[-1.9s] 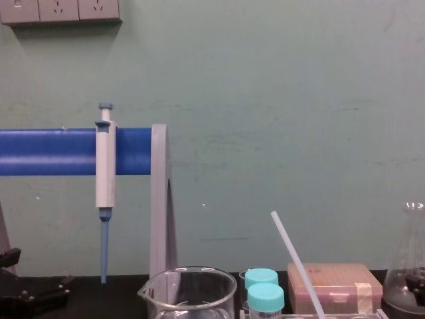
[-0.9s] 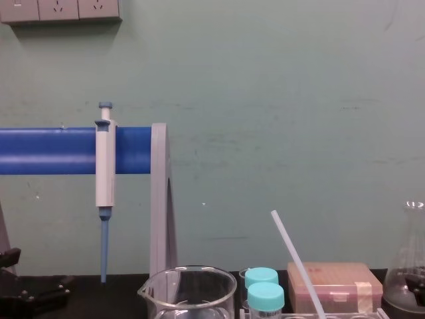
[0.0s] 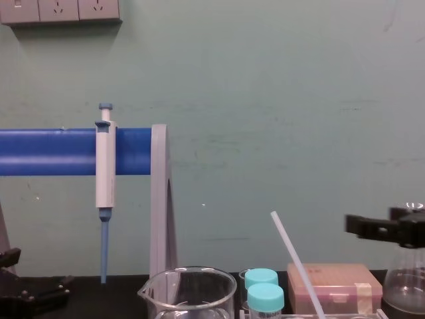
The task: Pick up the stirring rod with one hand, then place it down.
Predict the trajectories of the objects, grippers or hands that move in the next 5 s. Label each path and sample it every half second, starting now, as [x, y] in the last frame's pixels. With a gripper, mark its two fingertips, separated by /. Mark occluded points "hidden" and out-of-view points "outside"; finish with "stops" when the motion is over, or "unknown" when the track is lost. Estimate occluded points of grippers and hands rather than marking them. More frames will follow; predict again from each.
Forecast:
translucent white stirring rod: [313, 296] [313, 296] [313, 296] [313, 296] [317, 296] [321, 296] [323, 290] [322, 280] [320, 269] [324, 237] [342, 175]
right gripper: [347, 224]/[391, 215] [296, 239]/[338, 226] [269, 248]/[310, 234] [269, 253]/[310, 239] [278, 250]/[304, 241] [286, 247]/[299, 243] [290, 238]/[296, 236] [291, 227]/[298, 225] [291, 217]/[297, 215] [295, 186]/[302, 183] [318, 125]/[325, 121]

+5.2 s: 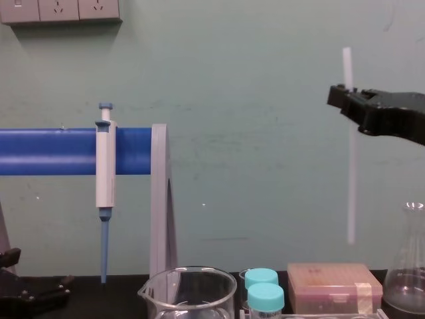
translucent white stirring rod: [353, 146] [362, 150] [370, 155] [372, 160] [372, 162] [373, 163] [375, 164] [374, 167] [372, 170] [371, 174] [370, 177]
right gripper: [331, 96]/[339, 92] [340, 101]/[348, 97] [348, 105]/[356, 102] [349, 110]/[357, 107] [349, 113]/[357, 109] [350, 114]/[358, 111] [351, 115]/[359, 112] [349, 118]/[358, 114] [348, 121]/[356, 117] [347, 124]/[355, 120] [345, 126]/[354, 122]

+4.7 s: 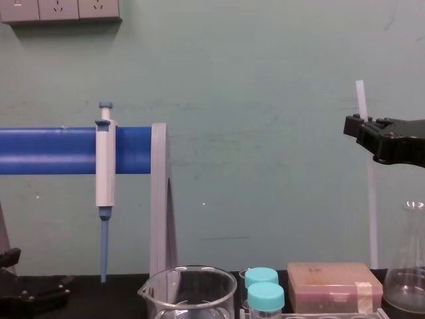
translucent white stirring rod: [371, 176] [370, 177] [367, 183] [331, 211] [330, 226] [330, 240] [331, 260] [332, 270] [335, 278] [339, 286] [336, 287]
right gripper: [346, 126]/[355, 122] [345, 126]/[353, 123] [341, 130]/[350, 127] [305, 158]/[313, 154] [306, 172]/[314, 167] [306, 185]/[314, 181] [307, 207]/[315, 202] [308, 218]/[317, 214] [312, 227]/[321, 223] [316, 237]/[324, 232] [312, 237]/[327, 231]

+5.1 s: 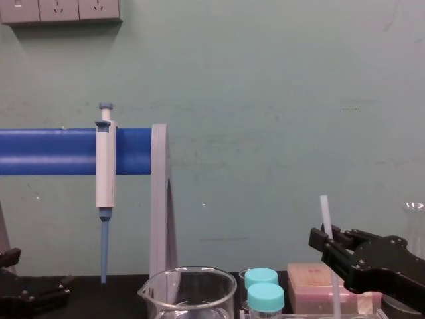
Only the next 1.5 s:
translucent white stirring rod: [335, 287] [329, 290] [322, 292] [317, 294]
right gripper: [311, 237]/[328, 231] [333, 225]/[362, 219] [355, 213]/[396, 207] [372, 203]/[424, 197]

